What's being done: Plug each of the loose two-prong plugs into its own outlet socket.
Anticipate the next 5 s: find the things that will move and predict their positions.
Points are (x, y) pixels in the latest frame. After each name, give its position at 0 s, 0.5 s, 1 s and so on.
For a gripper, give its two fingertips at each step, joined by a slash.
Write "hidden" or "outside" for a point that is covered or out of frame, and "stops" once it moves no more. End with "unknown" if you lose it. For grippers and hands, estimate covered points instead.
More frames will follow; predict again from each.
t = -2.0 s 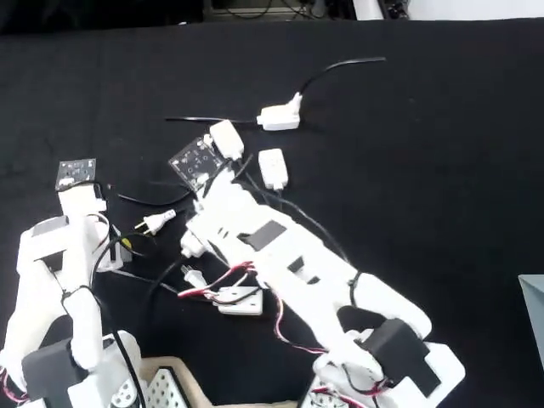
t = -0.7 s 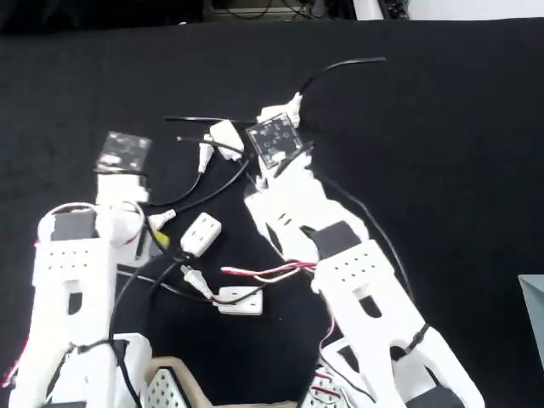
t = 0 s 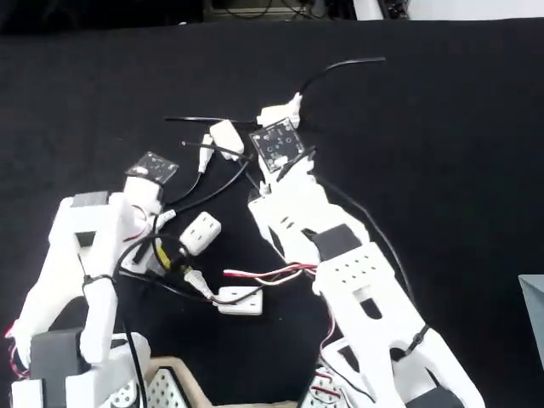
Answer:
white two-prong plug: (268, 199) (268, 199) (247, 206) (230, 211) (218, 216) (214, 214) (211, 214) (206, 212) (205, 216) (209, 220) (212, 224)
white outlet socket: (200, 235) (198, 231) (198, 231) (198, 231) (198, 231) (198, 231) (197, 233) (195, 238) (198, 247) (202, 255) (204, 257)
white two-prong plug: (196, 280) (196, 280) (196, 280) (196, 280) (196, 280) (196, 280) (196, 280) (196, 280) (197, 283) (201, 287) (204, 290)
left gripper: (167, 264)/(153, 263) (156, 253)/(143, 252) (144, 234)/(131, 235) (139, 246)/(124, 247) (133, 253)/(117, 254) (133, 254)/(118, 255) (133, 255)/(118, 256) (133, 255)/(118, 256) (139, 259)/(124, 260) (157, 270)/(142, 271) (157, 266)/(142, 266)
right gripper: (260, 204)/(275, 197) (260, 204)/(275, 197) (240, 212)/(255, 204) (223, 217)/(238, 209) (212, 222)/(225, 213) (207, 220)/(221, 212) (205, 220)/(218, 212) (199, 219)/(213, 210) (199, 223)/(213, 214) (203, 227)/(216, 218) (205, 231)/(219, 222)

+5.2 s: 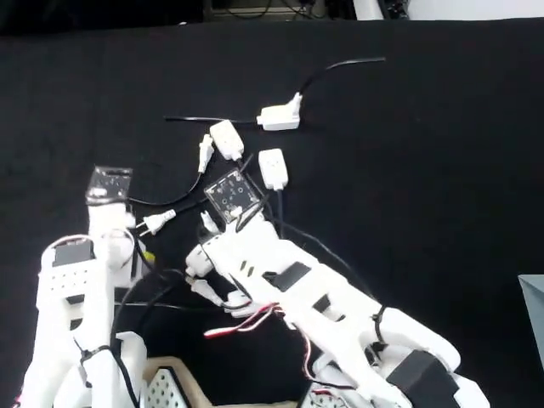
white two-prong plug: (213, 227) (215, 219) (216, 228) (216, 237) (217, 243) (219, 240) (221, 237) (219, 236) (217, 236) (218, 238) (221, 241)
left gripper: (150, 258)/(136, 259) (162, 198)/(153, 202) (179, 204)/(170, 209) (196, 210)/(188, 216) (203, 215)/(194, 222) (167, 218)/(158, 224) (131, 221)/(122, 227) (124, 222)/(115, 228) stops
right gripper: (207, 234)/(220, 224) (207, 227)/(223, 218) (208, 235)/(223, 225) (209, 243)/(223, 233) (209, 249)/(224, 239) (211, 245)/(226, 235) (213, 241)/(227, 232) (211, 241)/(226, 231) (209, 241)/(224, 232) (211, 243)/(225, 234) (214, 246)/(228, 236)

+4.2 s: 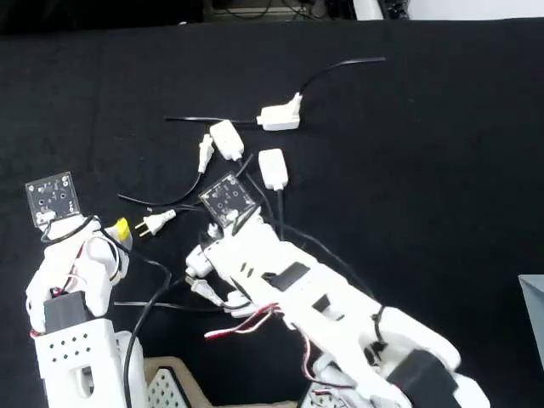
white two-prong plug: (217, 236) (219, 239) (222, 242) (224, 245) (226, 246) (228, 247) (227, 246) (222, 241) (222, 236) stops
right gripper: (209, 241)/(224, 232) (212, 244)/(226, 235) (215, 247)/(229, 237) (218, 250)/(231, 240) (220, 251)/(233, 241) (222, 253)/(235, 242) (220, 251)/(234, 241) (215, 246)/(229, 236) (215, 241)/(229, 231) stops

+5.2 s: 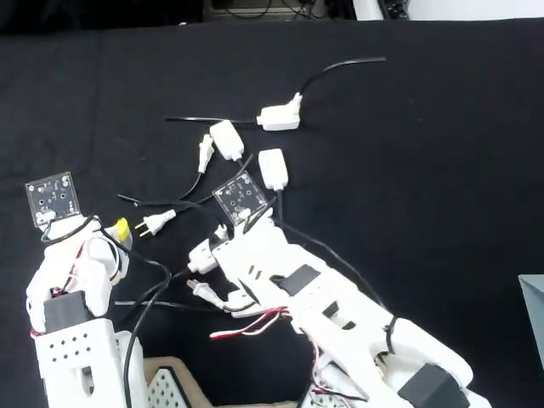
white two-prong plug: (224, 237) (225, 239) (225, 241) (224, 244) (227, 251) (214, 237) (203, 223) (203, 223) (211, 204) (218, 184) (288, 149)
white outlet socket: (208, 255) (210, 256) (211, 258) (212, 260) (213, 262) (207, 257) (200, 242) (200, 242) (207, 226) (215, 210) (277, 174)
right gripper: (216, 241)/(231, 232) (217, 243)/(232, 234) (218, 245)/(232, 235) (217, 249)/(230, 239) (220, 255)/(234, 245) (213, 247)/(235, 229) (213, 247)/(243, 227) (200, 246)/(224, 224) (205, 225)/(227, 207) (210, 205)/(230, 190) (278, 171)/(298, 162)

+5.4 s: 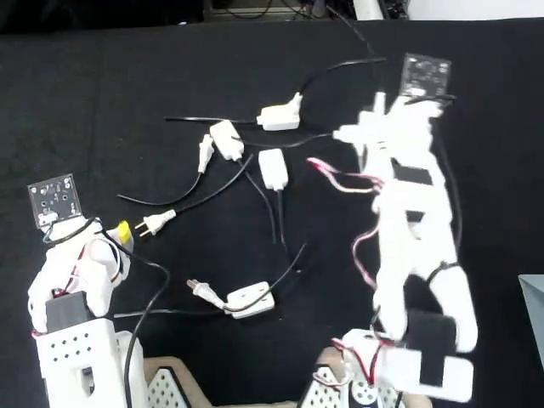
white two-prong plug: (378, 112) (383, 134) (385, 143) stops
white outlet socket: (357, 134) (369, 151) (373, 157) stops
white outlet socket: (227, 140) (227, 140) (227, 140) (227, 140) (227, 140) (228, 141) (229, 167) (232, 203) (250, 204) (245, 207) (239, 212)
right gripper: (365, 136)/(387, 133) (336, 143)/(373, 137) (274, 157)/(311, 146) (235, 172)/(265, 156) (231, 176)/(259, 161) (238, 173)/(265, 159) (245, 193)/(257, 172) (254, 223)/(244, 190) (274, 214)/(260, 184) (252, 219)/(242, 189) (236, 221)/(236, 194)

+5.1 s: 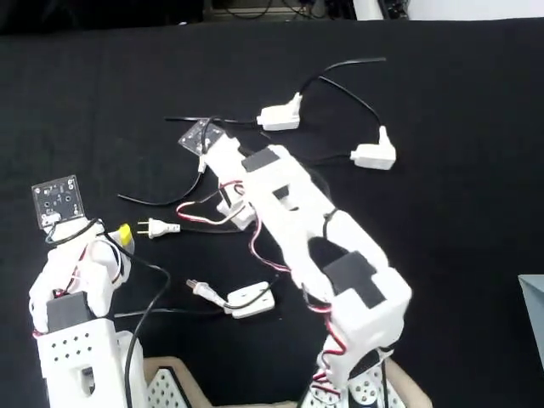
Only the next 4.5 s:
white outlet socket: (238, 212) (232, 217) (237, 205) hidden hidden (264, 177) (258, 203) stops
left gripper: (126, 227)/(116, 233) (126, 227)/(116, 233) (126, 227)/(116, 233) (126, 227)/(116, 233) (126, 227)/(116, 233) (125, 227)/(116, 233) (118, 228)/(109, 234) (99, 232)/(90, 238) (89, 233)/(80, 240) (89, 233)/(81, 240)
right gripper: (234, 222)/(235, 196) (225, 224)/(234, 203) (230, 212)/(242, 193) (266, 167)/(282, 152) (272, 148)/(293, 144) (250, 162)/(276, 170) (240, 174)/(271, 183) (260, 178)/(284, 170) (255, 194)/(268, 170) (221, 206)/(234, 178)

